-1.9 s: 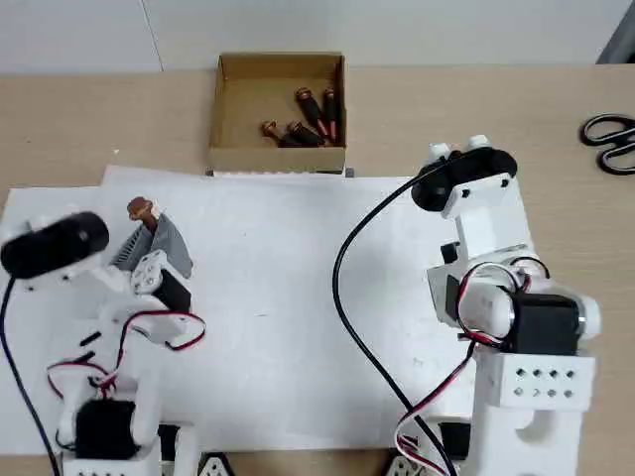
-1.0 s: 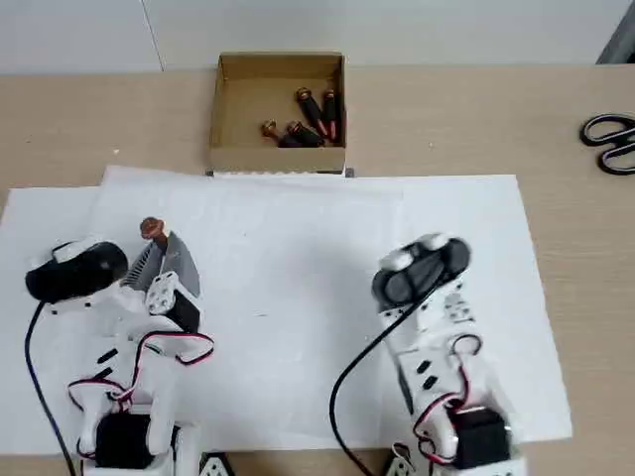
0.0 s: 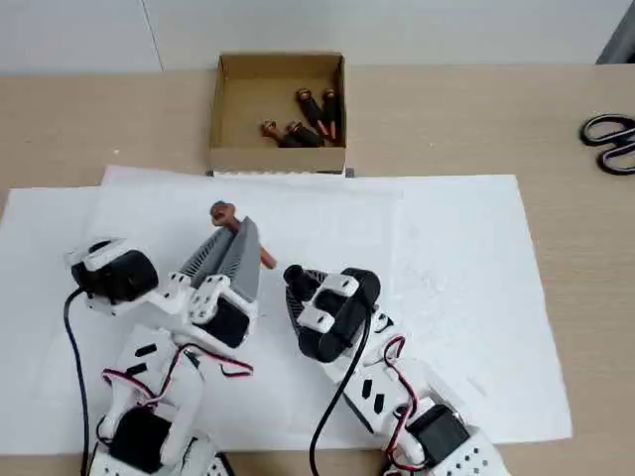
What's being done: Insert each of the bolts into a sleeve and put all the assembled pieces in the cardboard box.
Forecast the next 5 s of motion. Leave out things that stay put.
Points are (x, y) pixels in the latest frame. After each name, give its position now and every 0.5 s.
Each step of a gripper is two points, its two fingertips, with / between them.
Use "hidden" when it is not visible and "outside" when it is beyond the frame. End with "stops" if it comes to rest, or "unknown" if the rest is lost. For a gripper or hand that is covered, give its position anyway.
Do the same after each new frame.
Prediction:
copper bolt: (245, 237) (254, 242) (257, 246) (262, 252) (284, 277) (293, 293) (296, 293) (299, 295) (303, 298) (315, 296) (359, 273)
black sleeve: (304, 286) (304, 286) (296, 292) (296, 292) (299, 292) (293, 294) (295, 291) (296, 292) (298, 293) (308, 289) (355, 266)
left gripper: (227, 227)/(247, 218) (236, 231)/(257, 222) (239, 233)/(260, 225) (245, 237)/(264, 231) (265, 262)/(286, 256) (271, 277)/(291, 273) (274, 277)/(301, 277) (255, 267)/(288, 268) (237, 258)/(276, 260) (216, 254)/(256, 256) (183, 267)/(206, 269)
right gripper: (289, 287)/(311, 272) (289, 287)/(311, 272) (281, 294)/(302, 277) (281, 294)/(302, 277) (283, 293)/(303, 276) (279, 296)/(299, 281) (281, 293)/(301, 278) (281, 293)/(301, 277) (281, 293)/(301, 277) (290, 289)/(312, 273) (338, 266)/(363, 254)

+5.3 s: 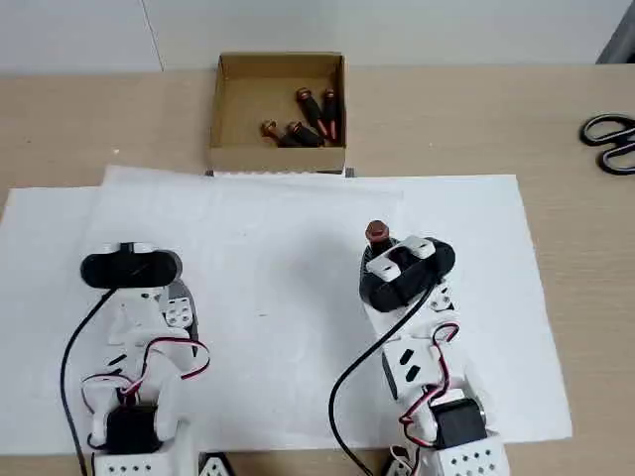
copper bolt: (386, 260) (401, 256) (410, 243) hidden hidden hidden hidden (310, 131) stops
black sleeve: (383, 252) (399, 248) (408, 236) hidden hidden hidden hidden (304, 128) stops
left gripper: (164, 276)/(176, 277) (178, 281)/(190, 282) stops
right gripper: (367, 252)/(393, 243) (383, 246)/(409, 240) (391, 235)/(418, 230) (381, 176)/(404, 169) (348, 121)/(369, 115) (318, 114)/(337, 108) (294, 121)/(313, 115) (301, 112)/(340, 98) (338, 100)/(381, 88) (407, 107)/(449, 102) (443, 147)/(482, 147)

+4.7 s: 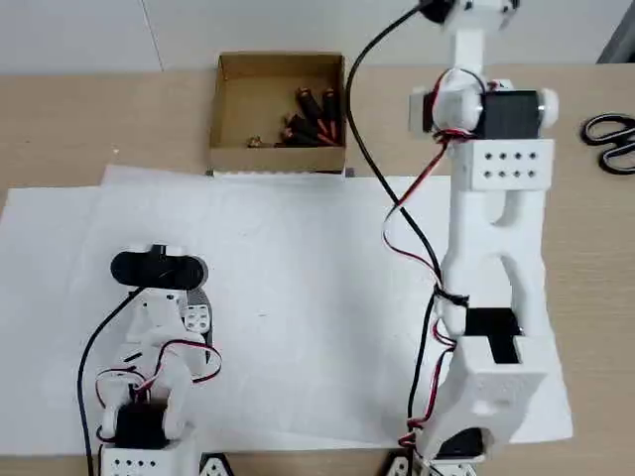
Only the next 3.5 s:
right gripper: (437, 111)/(478, 109) (446, 171)/(484, 172) (450, 219)/(480, 222) (442, 252)/(464, 253) (436, 283)/(449, 281) stops

